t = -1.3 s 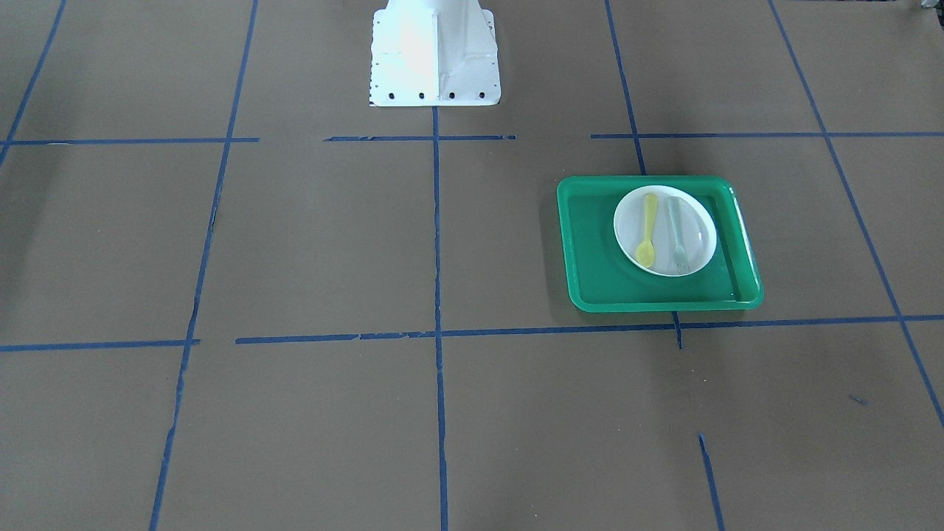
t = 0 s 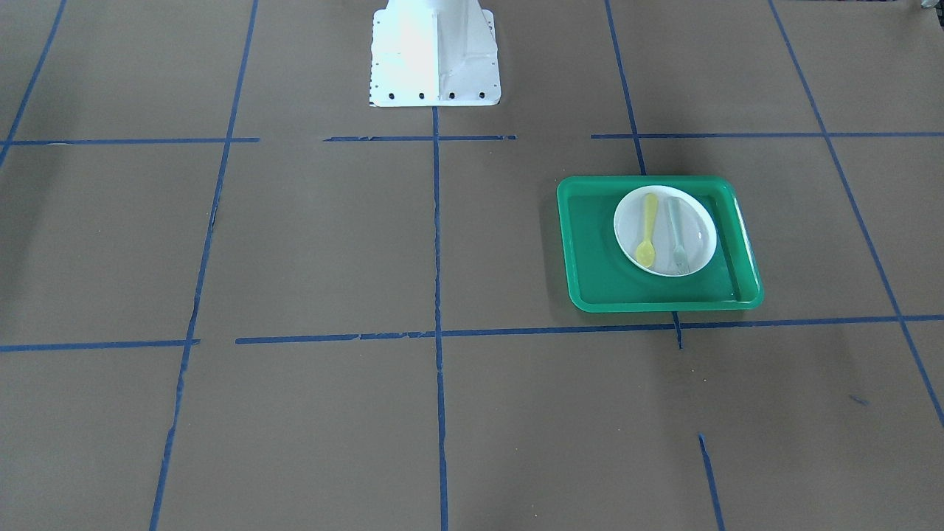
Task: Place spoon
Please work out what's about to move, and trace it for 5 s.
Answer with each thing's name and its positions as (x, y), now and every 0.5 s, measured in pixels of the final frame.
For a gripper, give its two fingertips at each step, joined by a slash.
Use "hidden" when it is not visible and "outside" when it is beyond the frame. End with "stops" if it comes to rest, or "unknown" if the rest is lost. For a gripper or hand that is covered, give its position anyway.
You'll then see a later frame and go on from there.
yellow plastic spoon: (647, 233) (647, 233) (647, 233) (647, 233) (647, 233) (647, 233) (647, 233) (642, 234) (622, 238) (605, 241) (596, 242)
robot's left gripper: outside (893, 241)/(837, 227) (730, 259)/(679, 248) (670, 246)/(630, 236) (660, 242)/(627, 233) (660, 243)/(629, 235) (655, 242)/(634, 237) (646, 238)/(638, 236) (627, 235)/(619, 235) (602, 248)/(595, 248) (598, 247)/(583, 247)

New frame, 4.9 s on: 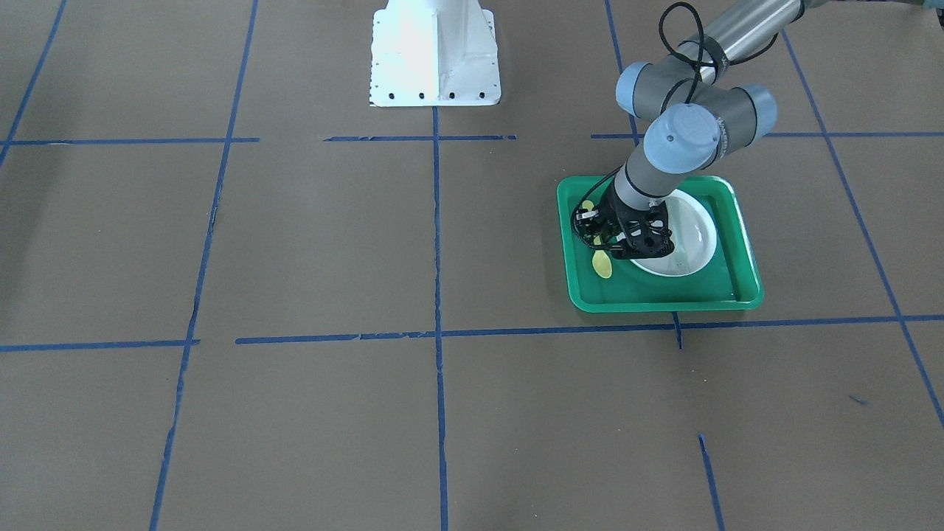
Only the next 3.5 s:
robot's left gripper: (596, 246)/(586, 247) (634, 254)/(598, 256) (768, 266)/(731, 267) outside/(920, 221) outside outside outside outside

